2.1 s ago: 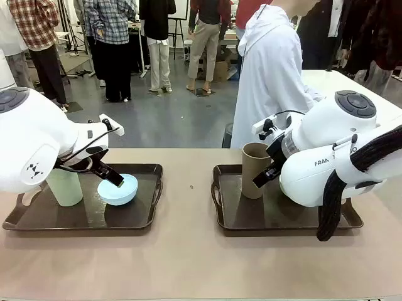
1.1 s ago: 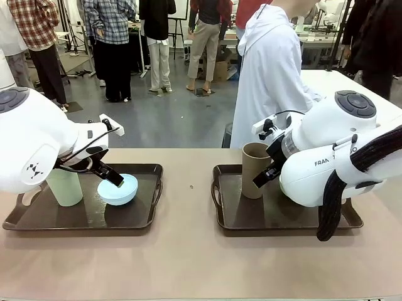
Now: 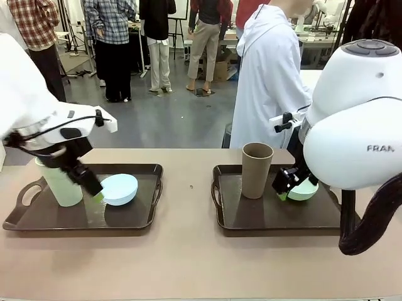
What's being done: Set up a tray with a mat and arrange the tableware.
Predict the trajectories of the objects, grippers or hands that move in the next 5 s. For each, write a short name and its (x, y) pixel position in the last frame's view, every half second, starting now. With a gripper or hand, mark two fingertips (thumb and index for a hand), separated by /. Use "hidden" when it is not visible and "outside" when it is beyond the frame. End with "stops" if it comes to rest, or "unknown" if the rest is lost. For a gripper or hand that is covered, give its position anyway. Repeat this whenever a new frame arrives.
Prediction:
teal cloth mat: hidden hidden (327, 97) (323, 95) (318, 97) (310, 102) (293, 106) (269, 112) (253, 121) (260, 127) (264, 128)
hand on the left: outside outside (339, 96)/(343, 98) (332, 95)/(335, 98) (321, 98)/(323, 100) (308, 101)/(308, 104) (286, 104)/(284, 106) (254, 109)/(251, 112) (231, 114)/(229, 118) (235, 116)/(234, 119) (237, 116)/(237, 120)
hand on the right: outside outside (317, 85)/(323, 87) (315, 83)/(319, 84) (314, 84)/(318, 85) (309, 90)/(313, 91) (295, 95)/(299, 95) (276, 100)/(280, 100) (269, 107)/(274, 110) (282, 114)/(287, 117) (287, 115)/(292, 118)
robot's left gripper: (100, 198)/(80, 180) (78, 214)/(57, 197) (72, 194)/(57, 187) (16, 181)/(10, 193) outside outside stops
robot's right gripper: (311, 184)/(281, 196) (306, 195)/(274, 204) (325, 188)/(294, 187) (377, 180)/(358, 164) outside outside outside stops

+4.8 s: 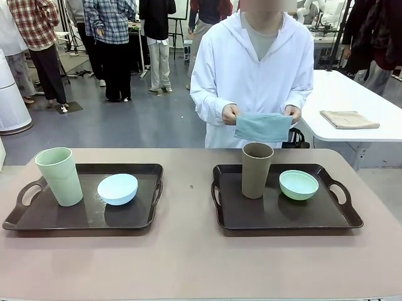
teal cloth mat: (263, 127) (264, 129) (263, 129) (256, 128) (249, 126) (238, 124) (239, 126) (257, 125) (263, 125) (262, 125) (260, 124)
hand on the left: (237, 116)/(236, 120) (238, 116)/(237, 120) (237, 116)/(236, 120) (235, 116)/(231, 119) (231, 112)/(226, 116) (229, 105)/(226, 106) (242, 105)/(239, 100) (258, 108)/(261, 105) (262, 106)/(268, 105) (259, 106)/(265, 103) (260, 109)/(265, 107)
hand on the right: (286, 114)/(291, 117) (288, 115)/(293, 119) (288, 117)/(293, 120) (278, 115)/(283, 118) (269, 114)/(274, 118) (264, 116)/(266, 122) (262, 112)/(258, 124) (267, 101)/(268, 108) (269, 103)/(274, 106) stops
robot's left gripper: outside outside outside outside outside (11, 161)/(6, 173) (95, 141)/(84, 134) (155, 161)/(143, 148) (172, 167)/(160, 153) (172, 167)/(160, 153) (195, 162)/(193, 144)
robot's right gripper: outside outside outside outside outside outside (377, 169)/(351, 152) (360, 183)/(329, 170) (354, 185)/(324, 173) (354, 185)/(325, 173) (347, 182)/(317, 171)

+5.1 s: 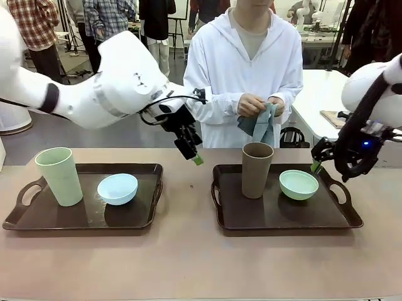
teal cloth mat: (259, 124) (259, 122) (263, 124) (262, 125) (259, 114) (246, 101) (251, 107) (255, 113) (259, 119) stops
hand on the left: (260, 110)/(265, 108) (261, 110)/(263, 105) (242, 106)/(243, 104) (222, 100)/(221, 105) (221, 80)/(220, 84) (233, 47)/(237, 50) (243, 60)/(247, 62) (253, 73)/(258, 73) (261, 86)/(265, 86) (258, 95)/(261, 100) (247, 89)/(248, 95)
hand on the right: (269, 102)/(273, 107) (265, 102)/(271, 105) (285, 101)/(291, 104) (305, 102)/(310, 105) outside (291, 116)/(288, 126) (284, 106)/(282, 114) (277, 96)/(275, 102) (272, 89)/(270, 93) (272, 91)/(271, 95) (288, 90)/(285, 94)
robot's left gripper: (201, 163)/(200, 145) (223, 159)/(222, 144) (230, 161)/(224, 147) (229, 166)/(225, 151) (230, 181)/(230, 163) (234, 188)/(235, 171) (243, 187)/(243, 170) (249, 188)/(249, 171) (259, 186)/(259, 180) (259, 186)/(259, 178) (257, 188)/(257, 174)
robot's right gripper: (343, 181)/(314, 171) (328, 175)/(299, 168) (329, 175)/(300, 168) (328, 176)/(299, 170) (326, 180)/(298, 173) (324, 185)/(296, 179) (324, 189)/(297, 185) (327, 192)/(299, 188) (322, 192)/(304, 190) (320, 193)/(306, 191) (314, 191)/(313, 191)

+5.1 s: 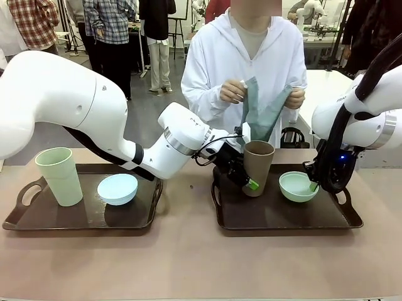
brown cup: (258, 167) (260, 152) (267, 109) (267, 103) (267, 103) (267, 102) (268, 102) (268, 102) (268, 102) (268, 102) (263, 121)
light green bowl: (298, 186) (304, 177) (329, 140) (335, 127) (336, 128) (336, 128) (336, 128) (336, 128) (336, 128) (336, 128) (331, 139)
teal cloth mat: (261, 119) (263, 119) (262, 111) (261, 117) (271, 151) (281, 185) (289, 212) (288, 211) (286, 208) stops
hand on the left: (244, 87)/(246, 93) (220, 90)/(221, 96) outside outside outside outside (218, 191)/(212, 203) (216, 163)/(212, 168) (210, 158)/(210, 162) outside outside
hand on the right: (291, 90)/(288, 94) (312, 88)/(309, 93) (323, 70)/(317, 77) (326, 75)/(321, 82) (341, 117)/(341, 126) (356, 159)/(360, 170) (357, 187)/(366, 198) (313, 162)/(324, 166) (310, 155)/(315, 157) outside outside
robot's left gripper: (258, 186)/(257, 177) (262, 172)/(259, 160) (270, 127)/(262, 114) (269, 127)/(260, 114) (270, 126)/(261, 113) (270, 126)/(261, 113) (270, 126)/(261, 113) (270, 126)/(261, 113) (270, 126)/(261, 113) (270, 126)/(261, 113) (264, 144)/(258, 131)
robot's right gripper: (314, 191)/(313, 190) (319, 184)/(317, 184) (353, 139)/(351, 138) (355, 133)/(353, 133) (355, 133)/(353, 133) (355, 133)/(353, 133) (355, 133)/(353, 133) (355, 133)/(353, 133) (355, 133)/(353, 133) (355, 133)/(353, 133) (352, 144)/(350, 144)

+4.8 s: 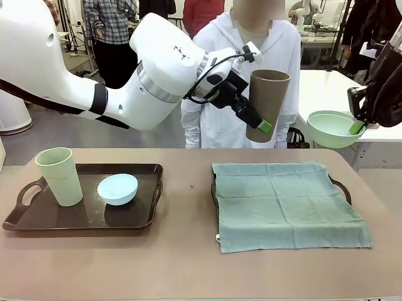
brown cup: (266, 105) (258, 144) (254, 159) (254, 159) (254, 169) (255, 170) stops
light green bowl: (337, 129) (323, 154) (315, 163) (317, 161) (310, 170) (305, 177) (301, 184) stops
hand on the left: outside outside outside outside outside outside (312, 122)/(312, 126) outside outside outside (339, 119)/(343, 122)
hand on the right: outside outside outside outside outside outside (284, 108)/(287, 110) (305, 100)/(308, 102) outside outside (328, 103)/(334, 105)
robot's left gripper: (268, 131)/(260, 118) (260, 165)/(257, 151) (254, 181)/(254, 167) (255, 182)/(255, 167) (252, 192)/(253, 177) (255, 189)/(256, 173) (256, 190)/(258, 174) (257, 193)/(258, 176) (255, 194)/(257, 174) (254, 192)/(254, 174) (235, 193)/(233, 178)
robot's right gripper: (355, 136)/(353, 135) (341, 159)/(339, 159) (332, 169)/(331, 169) (333, 168)/(331, 167) (326, 176)/(325, 175) (321, 181)/(319, 181) (316, 189)/(315, 188) (316, 190)/(314, 190) (328, 188)/(304, 184) (331, 185)/(307, 181) (340, 179)/(313, 174)

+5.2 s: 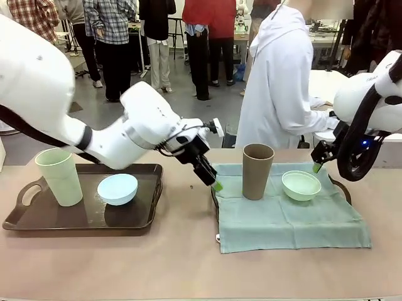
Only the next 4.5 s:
beige cloth mat: hidden hidden hidden (294, 103) hidden hidden hidden (110, 120) (98, 126) (94, 132)
hand on the left: (339, 119)/(343, 122) (317, 112)/(318, 115) (294, 105)/(294, 107) (266, 101)/(264, 104) (230, 104)/(228, 107) (193, 106)/(192, 110) (160, 112)/(160, 117) (127, 117)/(128, 124) (114, 122)/(118, 129) (114, 125)/(120, 131)
hand on the right: (328, 103)/(334, 105) (317, 99)/(322, 101) (305, 95)/(310, 97) (298, 93)/(303, 94) outside outside outside (102, 105)/(97, 103) (87, 110)/(79, 109) (77, 118)/(68, 117)
robot's left gripper: (222, 190)/(218, 176) (202, 168)/(186, 161) (194, 165)/(170, 158) (196, 163)/(171, 156) (196, 163)/(171, 156) (196, 163)/(171, 156) (144, 140)/(114, 133) (51, 144)/(16, 142) (39, 152)/(5, 154) (26, 150)/outside
robot's right gripper: (343, 175)/(315, 172) (347, 159)/(318, 158) (347, 159)/(318, 159) (347, 159)/(318, 158) (347, 159)/(318, 158) (347, 159)/(318, 158) (365, 161)/(333, 159) (393, 169)/(358, 165) (397, 169)/(361, 165) outside/(368, 164)

